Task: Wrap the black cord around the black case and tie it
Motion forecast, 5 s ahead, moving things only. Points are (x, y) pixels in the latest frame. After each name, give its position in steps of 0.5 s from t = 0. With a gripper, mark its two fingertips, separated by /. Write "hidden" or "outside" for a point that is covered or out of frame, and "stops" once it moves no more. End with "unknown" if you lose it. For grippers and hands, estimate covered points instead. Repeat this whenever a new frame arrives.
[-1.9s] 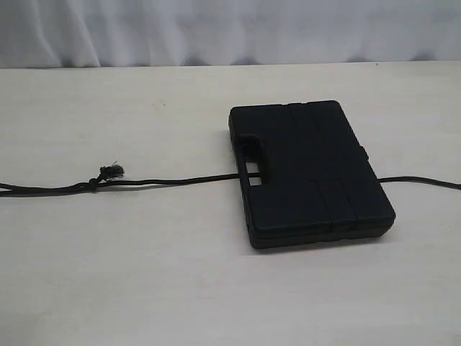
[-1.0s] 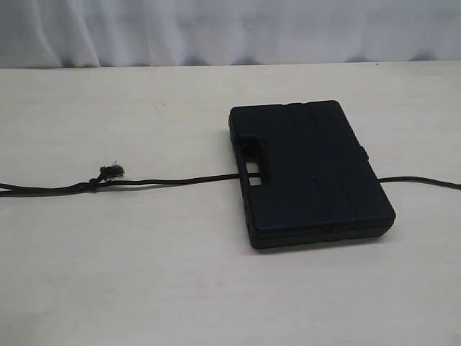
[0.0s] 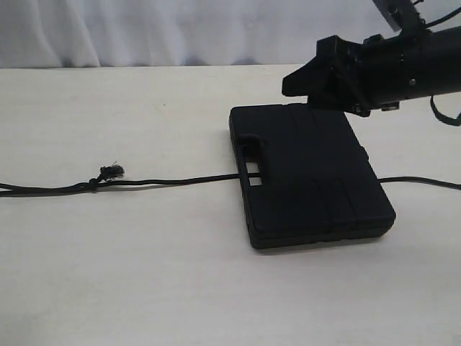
black plastic case: (310, 174) (310, 174) (310, 174) (310, 174) (310, 174) (310, 173) (303, 158) (275, 147) (234, 148) (262, 154) (274, 151)
robot's right gripper: (280, 89)/(305, 104) (219, 107)/(253, 96) (221, 154)/(253, 140) (223, 174)/(253, 164) (224, 179)/(249, 171) (237, 180)/(246, 177) (240, 154)/(251, 151) (222, 118)/(236, 118) (202, 99)/(214, 105) (237, 101)/(245, 110) (254, 104)/(262, 112)

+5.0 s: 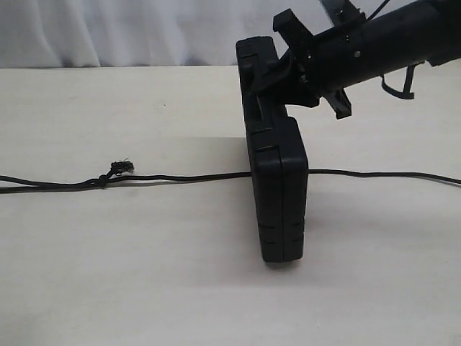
black plastic case: (274, 151) (295, 151) (305, 146) (311, 143) (322, 140) (324, 139) (305, 142) (286, 145) (281, 146) (294, 143) (298, 140)
black cord with knotted loop: (223, 176) (228, 173) (236, 170) (240, 168) (250, 165) (259, 164) (259, 164) (259, 165) (260, 164) (262, 162) (263, 161)
robot's right gripper: (254, 104)/(262, 112) (270, 102)/(283, 112) (277, 94)/(291, 102) (276, 88)/(298, 102) (282, 84)/(305, 95) (292, 89)/(304, 94) (269, 69)/(278, 78) (249, 83)/(254, 93) (269, 80)/(273, 89) stops

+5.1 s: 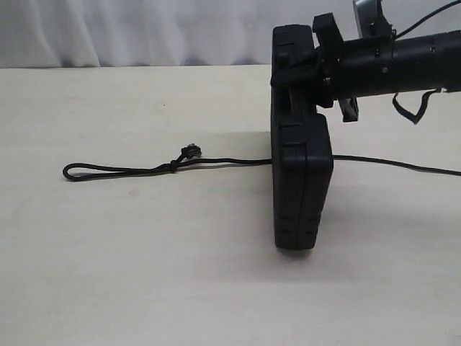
black plastic case: (299, 140) (331, 118) (369, 126) (315, 129) (305, 130) stops
robot's left gripper: outside (83, 58)/(83, 58) (110, 44)/(110, 44) (132, 77)/(132, 77) (284, 87)/(284, 87) (322, 109)/(322, 109) stops
robot's right gripper: (269, 80)/(273, 89) (298, 64)/(303, 71) (324, 82)/(330, 87) (289, 65)/(290, 74) (287, 68)/(288, 77) (288, 71)/(290, 80) (289, 66)/(297, 85) (294, 64)/(304, 83) (302, 61)/(315, 78) (311, 48)/(326, 66) (316, 49)/(340, 58)

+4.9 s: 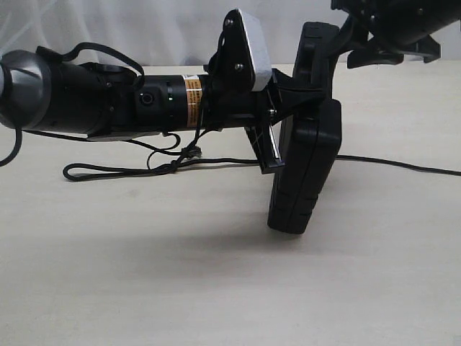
black plastic case: (308, 130) (308, 130) (308, 130) (313, 132) (325, 127) (340, 119) (350, 115) (349, 124) (354, 125) stops
robot's left gripper: (319, 107)/(319, 107) (319, 107)/(319, 107) (319, 107)/(319, 107) (320, 107)/(320, 107) (310, 125)/(310, 125) (282, 148)/(282, 148) (286, 149)/(286, 149) (286, 149)/(286, 149) (294, 150)/(294, 150) stops
robot's right gripper: (322, 53)/(345, 64) (309, 59)/(337, 64) (302, 73)/(329, 79) (302, 82)/(320, 86) (310, 81)/(327, 82) (329, 68)/(346, 70) (341, 65)/(357, 68) (332, 78)/(347, 80) (336, 79)/(361, 82) (338, 71)/(364, 74) (340, 68)/(366, 70)

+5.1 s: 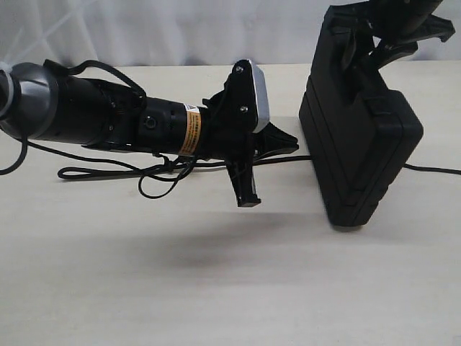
black cord with knotted loop: (259, 162) (259, 162) (259, 162) (259, 162) (259, 162) (259, 162) (259, 162) (259, 160) (272, 159) (277, 162) (279, 163)
robot's left gripper: (294, 150)/(294, 150) (294, 150)/(294, 150) (294, 150)/(294, 150) (182, 129)/(182, 129) (131, 114)/(150, 130) (150, 146)/(158, 156) (175, 143)/(181, 174) (179, 160)/(182, 169) (227, 165)/(233, 164) (231, 149)/(252, 157) (225, 185)/(203, 214)
robot's right gripper: (341, 67)/(367, 70) (348, 64)/(375, 65) (353, 69)/(373, 69) (354, 69)/(372, 69) (354, 69)/(372, 69) (354, 69)/(371, 69) (352, 69)/(369, 69) (352, 69)/(368, 69) (351, 69)/(368, 69) (348, 69)/(365, 69) (348, 69)/(364, 69)

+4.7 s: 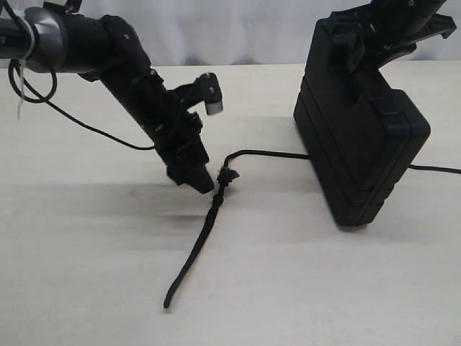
black cord with knotted loop: (279, 163) (279, 163) (281, 161) (289, 152) (298, 143) (309, 136) (324, 135) (339, 133) (369, 139) stops
robot's left gripper: (207, 167)/(210, 192) (219, 184)/(188, 206) (239, 194)/(209, 211) (247, 204)/(242, 210) (259, 132)/(261, 138) (237, 90)/(241, 95) (258, 59)/(261, 66) (290, 62)/(292, 71) (349, 82)/(349, 92) (319, 55)/(329, 99) (309, 64)/(316, 98)

